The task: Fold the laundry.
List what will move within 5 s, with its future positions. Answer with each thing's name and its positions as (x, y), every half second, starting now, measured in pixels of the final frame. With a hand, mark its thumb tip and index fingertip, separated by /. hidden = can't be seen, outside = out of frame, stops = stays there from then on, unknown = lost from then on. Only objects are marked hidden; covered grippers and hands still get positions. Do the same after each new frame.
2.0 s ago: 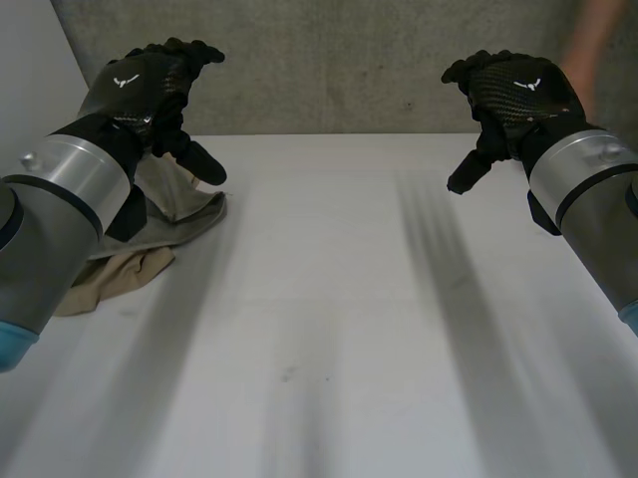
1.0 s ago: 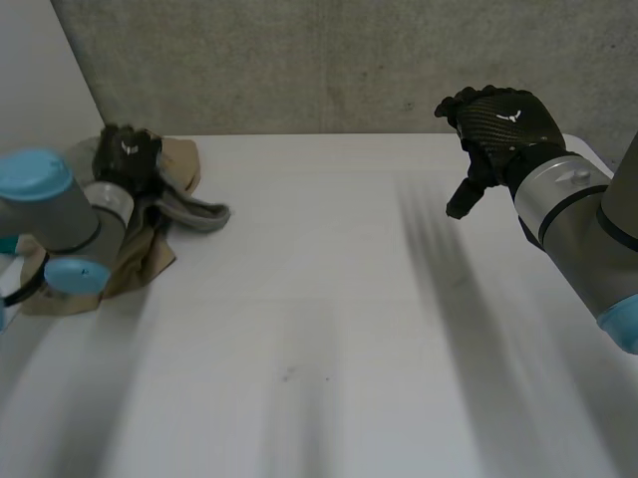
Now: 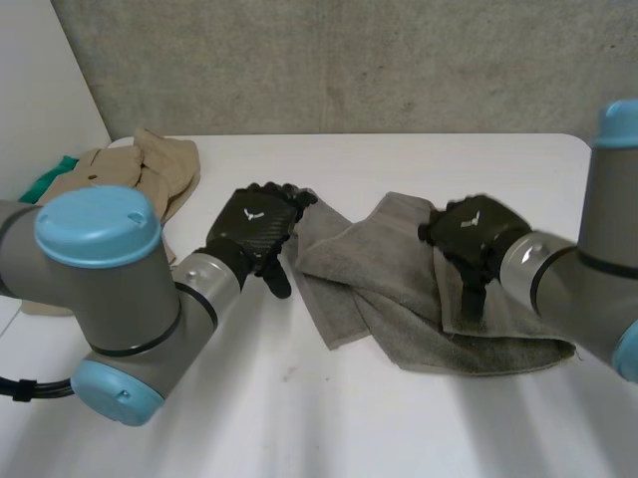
gray towel: (411, 290) (414, 290) (421, 280) (423, 268) stops
left robot hand: (284, 294)/(314, 198) (300, 296)/(324, 219) (303, 318)/(328, 239) (321, 355)/(349, 279) (337, 347)/(365, 280) (336, 347)/(364, 279) (336, 344)/(365, 276) (340, 336)/(367, 270) (343, 328)/(369, 265) (341, 322)/(369, 263) (340, 317)/(369, 262)
right robot hand: (472, 318)/(423, 235) (482, 319)/(442, 259) (511, 252)/(485, 204) (523, 226)/(498, 174) (519, 251)/(492, 198) (518, 254)/(491, 201) (517, 257)/(490, 203) (515, 260)/(488, 207) stops

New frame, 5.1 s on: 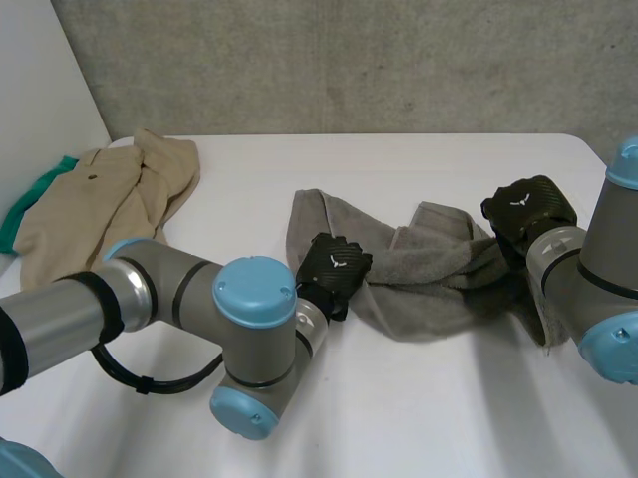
gray towel: (423, 269) (416, 277) (372, 276) (353, 259) (351, 254) (357, 267) (359, 301) (361, 288) (361, 286) (359, 289) (358, 293)
left robot hand: (340, 316)/(369, 262) (252, 236)/(270, 178) (204, 187)/(217, 134) (202, 161)/(213, 111) (201, 162)/(212, 110) (170, 229)/(188, 180) (147, 333)/(182, 282) (180, 269)/(199, 223) (176, 276)/(197, 230) (154, 316)/(182, 265) (132, 356)/(168, 300)
right robot hand: (514, 264)/(486, 211) (538, 252)/(508, 204) (525, 269)/(504, 216) (487, 325)/(472, 263) (471, 352)/(448, 294) (564, 338)/(519, 286) (591, 336)/(541, 288) (543, 308)/(508, 257) (549, 284)/(516, 245) (576, 301)/(542, 258) (603, 318)/(568, 271)

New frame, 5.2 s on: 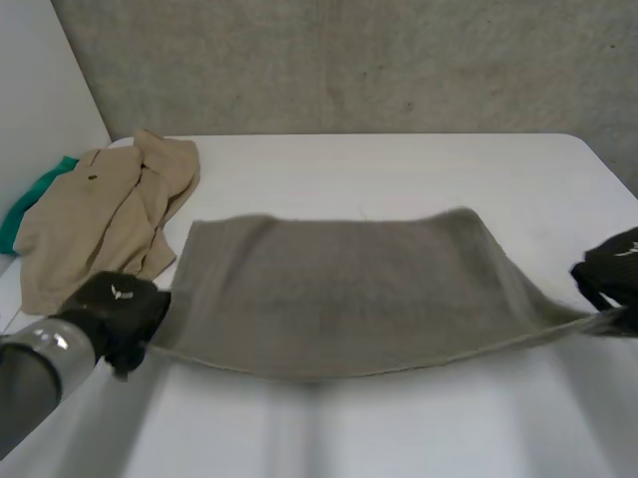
gray towel: (357, 295) (358, 139) (354, 5) (356, 201) (362, 300) (370, 271) (371, 271) (392, 275) (382, 280) (365, 284) (365, 289)
left robot hand: (124, 372)/(162, 314) outside (122, 8)/(130, 0) (130, 251)/(159, 215) (157, 336)/(188, 286) (203, 236)/(215, 173) (211, 262)/(224, 181) (211, 267)/(222, 181) (227, 262)/(240, 172) (247, 257)/(262, 164) (280, 275)/(301, 182)
right robot hand: (614, 325)/(578, 276) outside outside outside (588, 305)/(545, 262) (542, 237)/(514, 185) (548, 297)/(517, 226) (608, 302)/(579, 251) (554, 304)/(523, 248) (468, 309)/(434, 240) (463, 323)/(431, 264)

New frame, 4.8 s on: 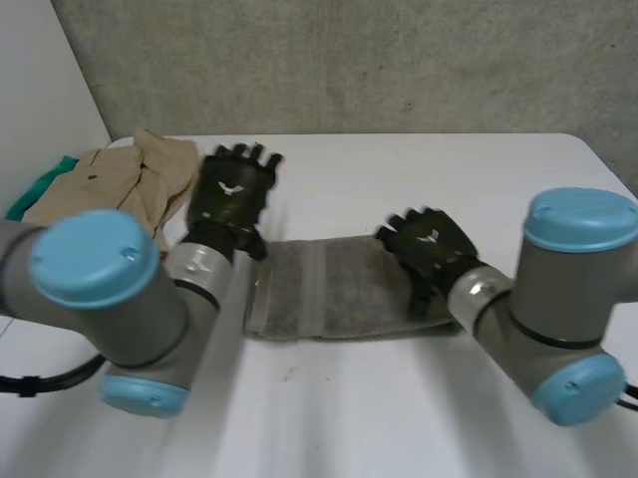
gray towel: (354, 287) (349, 291) (321, 293) (325, 297) (322, 298) (353, 272) (393, 239) (570, 200) (588, 204) stops
khaki shorts: (108, 221) (108, 221) (108, 221) (108, 221) (108, 221) (108, 221) (108, 221) (108, 221) (108, 221) (108, 221) (161, 243)
left robot hand: (259, 254)/(276, 158) (263, 273)/(281, 178) (249, 277)/(264, 180) (293, 300)/(321, 203) (299, 267)/(351, 167) (303, 263)/(361, 163) (306, 266)/(366, 166) (311, 270)/(372, 168) (290, 250)/(346, 149) (187, 230)/(225, 144) (174, 275)/(207, 205)
right robot hand: (417, 313)/(381, 235) (411, 344)/(366, 286) (333, 343)/(283, 270) (386, 320)/(364, 237) (389, 348)/(373, 260) (406, 310)/(396, 238) (427, 256)/(421, 204) (592, 221)/(599, 176) outside outside (467, 267)/(436, 188)

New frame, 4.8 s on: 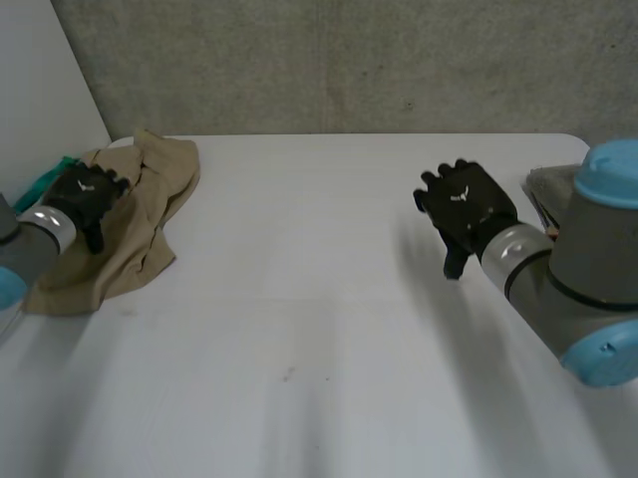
khaki shorts: (108, 221) (241, 277) (293, 298) (292, 297) (316, 302) (357, 311) (373, 315) (373, 315) (373, 315) (363, 307) (345, 282)
left robot hand: (97, 249)/(126, 184) (291, 315)/(330, 237) (318, 316)/(353, 243) (234, 273)/(255, 219) (249, 237)/(273, 171) (329, 207)/(369, 108) (256, 237)/(285, 150) (242, 304)/(268, 232) (296, 415)/(329, 341) (305, 423)/(338, 345) (287, 357)/(316, 289)
right robot hand: (452, 274)/(419, 197) (491, 257)/(462, 175) (490, 271)/(459, 188) (463, 305)/(424, 225) (494, 284)/(460, 203) (566, 227)/(542, 140) (504, 226)/(474, 152) (483, 283)/(440, 220) (548, 329)/(507, 285) (543, 376)/(481, 312) (486, 341)/(438, 278)

